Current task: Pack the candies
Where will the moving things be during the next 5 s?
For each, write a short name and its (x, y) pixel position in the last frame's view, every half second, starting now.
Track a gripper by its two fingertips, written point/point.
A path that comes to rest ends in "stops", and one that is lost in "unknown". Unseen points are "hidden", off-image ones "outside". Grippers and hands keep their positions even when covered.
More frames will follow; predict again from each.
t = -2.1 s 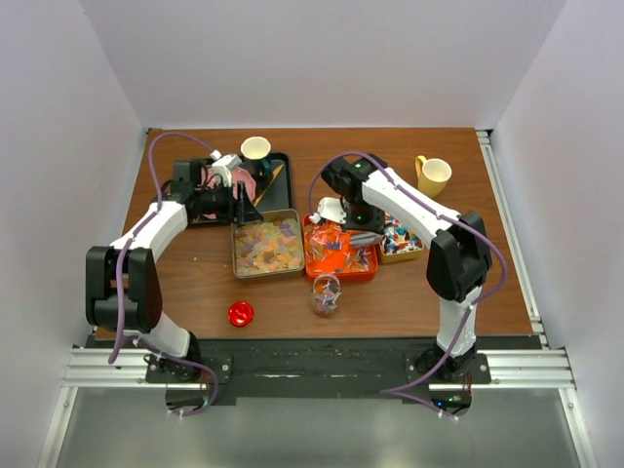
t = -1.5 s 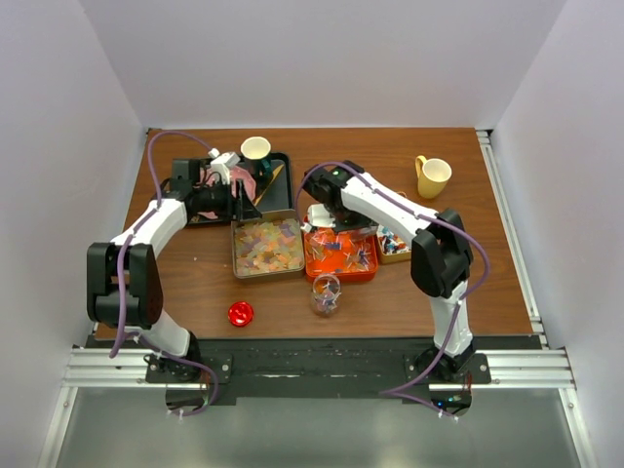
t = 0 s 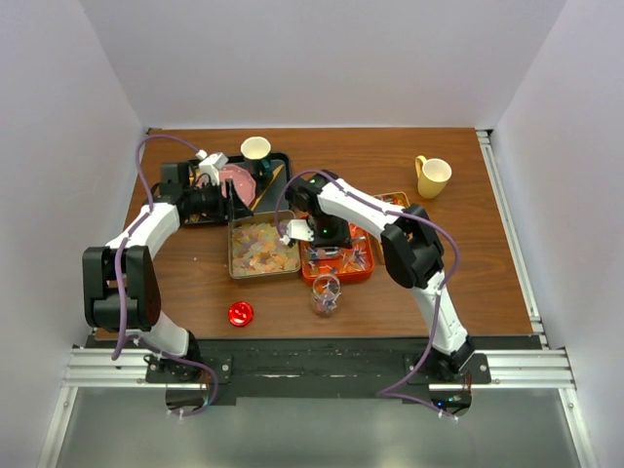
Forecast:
metal scoop: (328, 252) (326, 250) (322, 246) (316, 238) (315, 232) (325, 234) (348, 249) (349, 251) (336, 268) (332, 276) (330, 276)
robot's left gripper: (241, 212)/(252, 213) (241, 211)/(252, 213) (241, 210)/(252, 211) (240, 210)/(252, 211) (240, 209)/(252, 211) (239, 211)/(251, 213) (230, 209)/(244, 213) (219, 210)/(236, 213) (202, 210)/(222, 211) (184, 217)/(207, 216) (192, 232)/(199, 230)
robot's right gripper: (350, 246)/(350, 244) (350, 255)/(351, 254) (343, 250)/(344, 249) (337, 243)/(337, 242) (335, 244)/(335, 242) (347, 235)/(348, 234) (381, 248)/(381, 246) (383, 232)/(382, 230) (377, 237)/(376, 235) stops

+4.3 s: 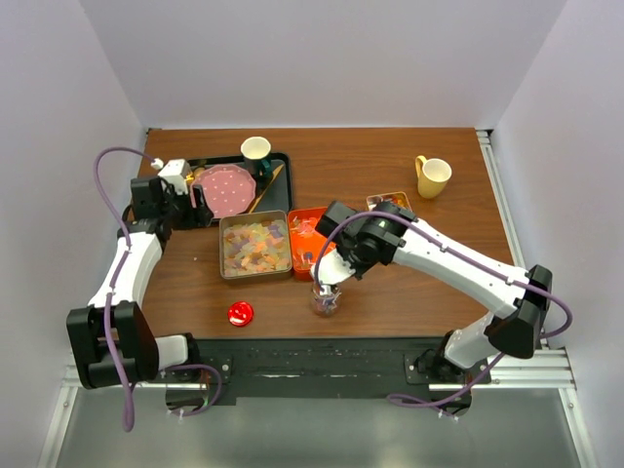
metal scoop: (332, 275) (331, 276) (329, 268) (355, 224) (362, 229) (345, 232) (307, 241) (298, 238) (299, 236) (302, 237) (305, 236)
square metal tin of pastel gummies: (255, 246) (255, 246) (255, 246) (265, 245) (303, 243) (319, 241) stops
orange tin of lollipops: (326, 242) (326, 242) (326, 242) (334, 241) (374, 240) (389, 240) stops
narrow gold tin of wrapped candies: (396, 228) (396, 228) (396, 228) (396, 228) (426, 227) (440, 226) stops
robot's left gripper: (189, 215)/(211, 214) (183, 221)/(205, 219) (202, 243)/(202, 243) (229, 250)/(229, 250) (265, 248)/(265, 248) (256, 222)/(267, 222) (282, 220)/(285, 219) (282, 225)/(285, 224) (284, 225)/(284, 225) (286, 230)/(286, 230) (286, 230)/(286, 230)
robot's right gripper: (374, 242)/(372, 240) (375, 240)/(373, 239) (375, 234)/(374, 232) (398, 221)/(398, 219) (399, 229)/(399, 227) (378, 232)/(378, 230) (332, 238)/(332, 236) (328, 233)/(328, 231) (328, 231)/(328, 229) (334, 242)/(335, 232) (332, 246)/(332, 236)

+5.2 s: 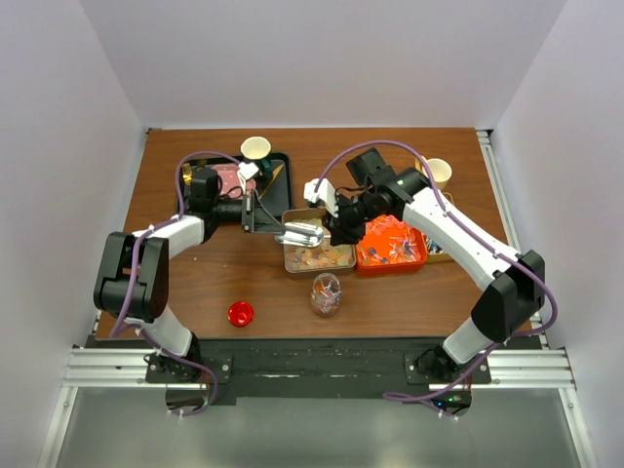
metal scoop: (306, 235) (306, 235) (316, 230) (336, 220) (341, 219) (329, 228) (320, 236) (315, 243) (317, 240) (319, 239) (317, 244)
robot's left gripper: (286, 230)/(286, 230) (286, 229)/(286, 229) (261, 234)/(273, 231) (267, 257)/(280, 260) (270, 271)/(285, 281) (273, 276)/(290, 286) (280, 271)/(296, 279) (276, 268)/(292, 274) stops
robot's right gripper: (331, 244)/(331, 237) (329, 243)/(329, 241) (347, 219)/(347, 217) (368, 199)/(368, 197) (361, 201)/(360, 199) (355, 193)/(354, 192) (353, 196)/(352, 195) (349, 211)/(348, 210) (353, 212)/(352, 211) (350, 210)/(349, 208) (345, 217)/(344, 216)

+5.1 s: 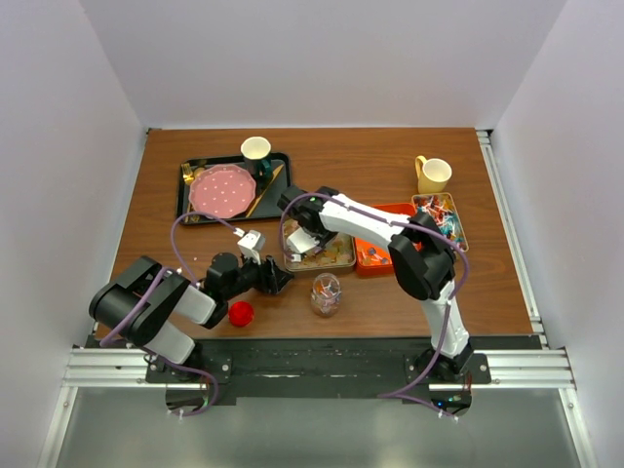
metal scoop: (317, 245) (311, 250) (314, 251) (309, 247) (304, 244) (306, 241) (328, 246) (347, 265) (340, 269) (335, 274) (333, 277)
robot's left gripper: (279, 267)/(292, 274) (279, 268)/(292, 274) (277, 266)/(290, 272) (271, 265)/(286, 271) (263, 254)/(280, 264) (232, 229)/(250, 233) (220, 219)/(238, 223) (219, 216)/(237, 220) (217, 217)/(235, 220) stops
robot's right gripper: (344, 218)/(343, 216) (332, 230)/(331, 228) (332, 242)/(331, 241) (326, 247)/(325, 246) (326, 246)/(325, 244) (333, 235)/(333, 233) (371, 249)/(371, 247) (390, 253)/(389, 251) (387, 251)/(386, 250) (386, 251)/(385, 249) (388, 246)/(387, 244)

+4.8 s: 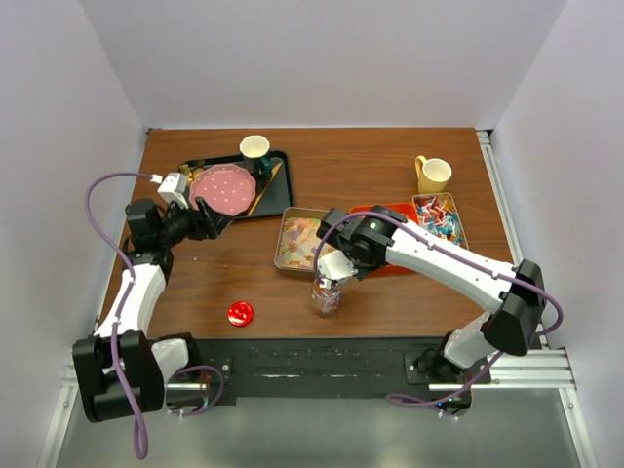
metal scoop: (333, 276) (332, 277) (330, 280) (330, 282) (330, 282) (366, 237) (457, 211) (470, 214) (475, 223) (479, 229) (479, 229)
robot's left gripper: (212, 215)/(231, 217) (212, 219)/(231, 221) (212, 221)/(230, 223) (210, 223)/(230, 224) (210, 222)/(230, 222) (212, 223)/(232, 224) (227, 212)/(249, 226) (230, 238)/(239, 265) (231, 258)/(235, 288) (239, 287)/(230, 319) (248, 299)/(237, 330)
robot's right gripper: (388, 248)/(387, 246) (387, 245)/(387, 243) (386, 247)/(384, 245) (386, 245)/(384, 243) (385, 241)/(384, 239) (411, 237)/(411, 235) (473, 231)/(474, 231) (478, 237)/(480, 237) (472, 245)/(486, 243) (465, 233)/(486, 233) (459, 234)/(480, 234)

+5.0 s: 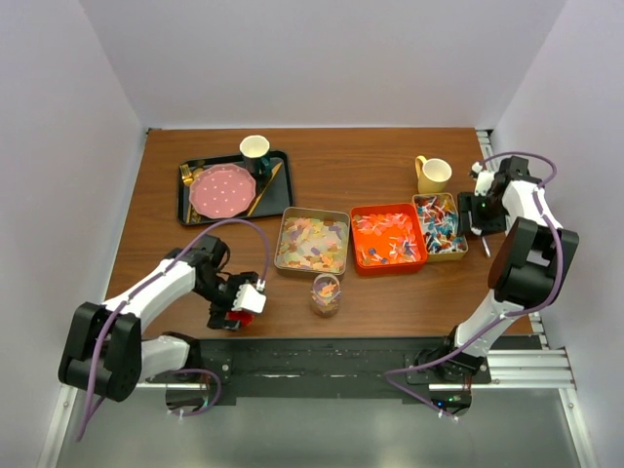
red jar lid: (241, 313) (241, 313) (245, 307) (283, 266) (320, 276) (327, 289) (328, 287) (325, 285) stops
robot's left gripper: (248, 298)/(237, 329) (246, 299)/(237, 325) (249, 293)/(242, 315) (290, 252)/(281, 276) (326, 263)/(316, 285) (334, 277)/(323, 298) (333, 274)/(324, 296) (327, 269)/(317, 302) (300, 269)/(305, 305) (298, 288)/(310, 318) (311, 286)/(320, 318)
robot's right gripper: (459, 234)/(480, 234) (456, 235)/(477, 235) (454, 234)/(475, 235) (451, 230)/(472, 232) (453, 226)/(474, 228) (454, 221)/(475, 223) (449, 225)/(470, 228) (448, 225)/(469, 228) (450, 221)/(471, 222) (419, 215)/(433, 199) (388, 235)/(398, 215)

